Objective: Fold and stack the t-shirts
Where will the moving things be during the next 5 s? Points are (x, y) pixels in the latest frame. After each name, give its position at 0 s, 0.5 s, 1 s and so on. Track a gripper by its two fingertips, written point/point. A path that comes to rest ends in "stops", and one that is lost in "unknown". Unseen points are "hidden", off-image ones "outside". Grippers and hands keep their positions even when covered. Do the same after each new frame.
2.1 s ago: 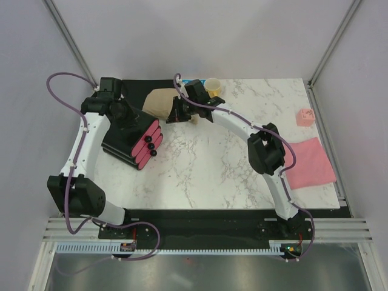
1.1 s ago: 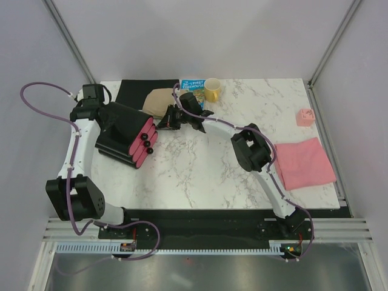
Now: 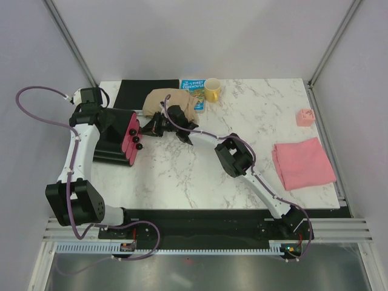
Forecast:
tan t-shirt: (171, 104) (171, 104) (171, 104) (171, 104) (171, 104) (171, 105) (171, 105) (171, 105) (172, 109) (185, 118) (207, 129)
robot's left gripper: (108, 124)/(108, 123) (111, 128)/(114, 124) (115, 131)/(118, 127) (116, 130)/(120, 127) (117, 130)/(120, 127) (118, 129)/(121, 126) (118, 128)/(121, 125) (119, 125)/(122, 123) (120, 125)/(122, 123) (119, 126)/(122, 122) (122, 128)/(126, 125)
robot's right gripper: (139, 134)/(139, 134) (144, 137)/(146, 138) (169, 114)/(174, 115) (182, 118)/(192, 120) (180, 122)/(189, 125) (177, 112)/(184, 116) (174, 112)/(181, 116) (177, 115)/(184, 118) (177, 117)/(177, 117) (182, 104)/(182, 104) (217, 122)/(217, 122)

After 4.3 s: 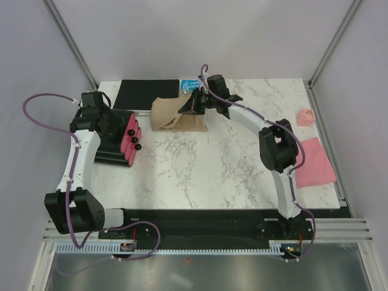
tan t-shirt: (178, 115) (200, 125) (220, 137) (207, 161) (196, 169) (195, 171) (196, 169) (196, 169) (196, 169) (197, 164) (203, 126)
robot's left gripper: (119, 126)/(122, 122) (121, 126)/(124, 123) (132, 134)/(137, 130) (132, 121)/(132, 121) (129, 121)/(129, 121) (131, 121)/(131, 121) (132, 123)/(132, 123) (133, 125)/(133, 125) stops
robot's right gripper: (180, 113)/(180, 113) (205, 116)/(205, 116) (221, 129)/(221, 129) (176, 157)/(176, 157) (170, 170)/(174, 169) (201, 149)/(209, 147) (205, 141)/(214, 138) (205, 136)/(214, 134) (203, 140)/(210, 139) (205, 138)/(205, 138) (205, 98)/(205, 98)

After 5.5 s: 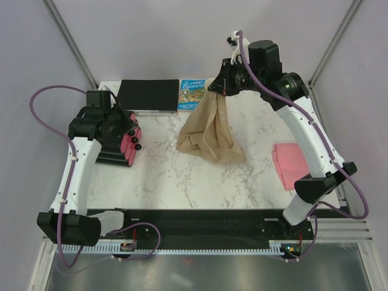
tan t-shirt: (210, 133) (206, 129) (218, 154) (222, 159) (225, 149) (226, 145) (226, 145) (226, 145) (226, 145) (228, 141) (237, 125)
robot's left gripper: (136, 125)/(136, 125) (140, 124)/(140, 124) (146, 129)/(146, 129) (148, 131)/(148, 131) (151, 129)/(151, 129) (153, 127)/(153, 127) (155, 126)/(155, 126) (155, 126)/(155, 126) (157, 127)/(157, 127) (160, 135)/(161, 135) (162, 148)/(166, 147)
robot's right gripper: (209, 88)/(209, 88) (205, 70)/(205, 70) (234, 112)/(234, 112) (246, 131)/(246, 131) (251, 100)/(252, 100) (248, 108)/(257, 110) (259, 122)/(267, 124) (256, 132)/(264, 134) (257, 135)/(257, 135) (247, 104)/(247, 104) (252, 46)/(252, 46)

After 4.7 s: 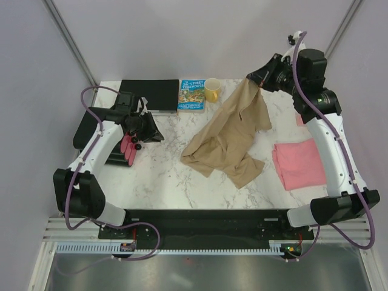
tan t-shirt: (230, 136) (244, 114) (236, 116) (236, 118) (236, 120) (235, 122) (233, 124) (228, 123) (220, 121) (214, 119) (236, 125)
robot's left gripper: (161, 140)/(163, 138) (168, 163)/(173, 162) (186, 159)/(192, 159) (198, 150)/(204, 149) (202, 155)/(208, 155) (203, 158)/(208, 157) (199, 159)/(199, 159) (155, 112)/(155, 112) (130, 103)/(130, 103) (117, 104)/(117, 104) (90, 112)/(90, 112)
robot's right gripper: (249, 76)/(249, 76) (252, 30)/(252, 30) (245, 34)/(245, 34) (244, 39)/(244, 39) (248, 40)/(248, 40) (248, 41)/(248, 41) (255, 46)/(255, 46) (283, 47)/(283, 47) (298, 52)/(298, 52) (312, 65)/(312, 65) (383, 61)/(383, 61)

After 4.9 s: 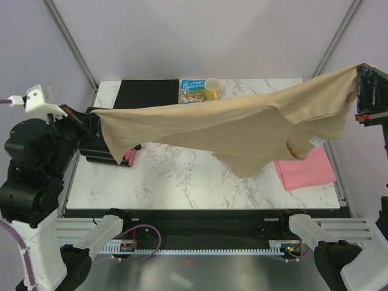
tan t-shirt: (236, 119) (235, 144) (231, 159) (220, 161) (212, 162) stops
robot's left gripper: (98, 112)/(98, 112) (117, 124)/(117, 124) (140, 141)/(140, 141) (148, 137)/(148, 137) (150, 118)/(150, 118) (143, 118)/(149, 116) (153, 147)/(161, 144) (155, 147)/(162, 144) (154, 145)/(161, 142) (151, 145)/(159, 142) (149, 148)/(157, 145)
robot's right gripper: (365, 61)/(365, 61) (323, 48)/(323, 48) (261, 105)/(261, 105) (257, 108)/(257, 108) (243, 99)/(243, 99) (241, 99)/(241, 99) (241, 98)/(241, 98) (240, 98)/(242, 99) (246, 101)/(252, 102) (235, 124)/(242, 124) (235, 128)/(243, 127)

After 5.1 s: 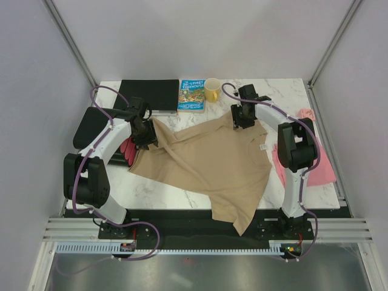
robot's left gripper: (149, 148)/(157, 145) (149, 149)/(157, 146) (149, 149)/(157, 147) (149, 149)/(157, 147) (149, 149)/(157, 147) (149, 150)/(157, 147) (150, 150)/(158, 148) (150, 150)/(158, 148) (144, 150)/(156, 147) (149, 146)/(160, 143) (152, 140)/(161, 137)
robot's right gripper: (235, 129)/(242, 128) (234, 130)/(241, 129) (234, 129)/(242, 128) (238, 128)/(238, 128) (239, 126)/(239, 126) (239, 125)/(239, 125) (239, 124)/(240, 124) (240, 123)/(240, 123) (241, 117)/(241, 117) (249, 109)/(249, 109) (248, 109)/(248, 109)

